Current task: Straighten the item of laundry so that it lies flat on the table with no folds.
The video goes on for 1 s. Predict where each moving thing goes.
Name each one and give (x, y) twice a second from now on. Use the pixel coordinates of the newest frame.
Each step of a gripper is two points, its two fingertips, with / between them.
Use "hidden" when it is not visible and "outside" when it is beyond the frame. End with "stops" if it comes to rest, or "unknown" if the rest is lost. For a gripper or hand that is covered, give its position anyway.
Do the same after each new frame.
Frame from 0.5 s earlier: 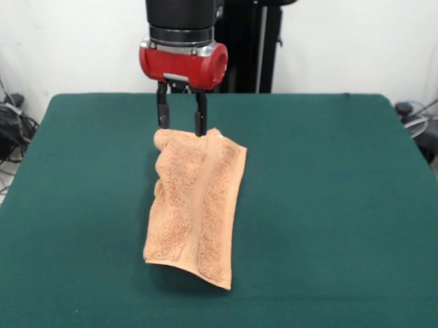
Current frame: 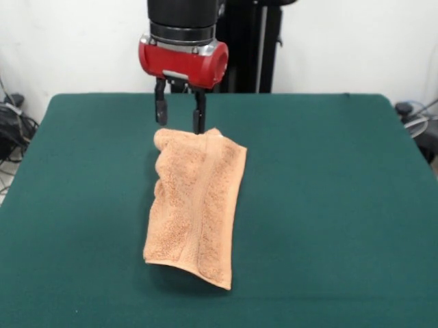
robot gripper: (162, 124)/(198, 133) (155, 142)/(191, 151) (155, 164)/(190, 174)

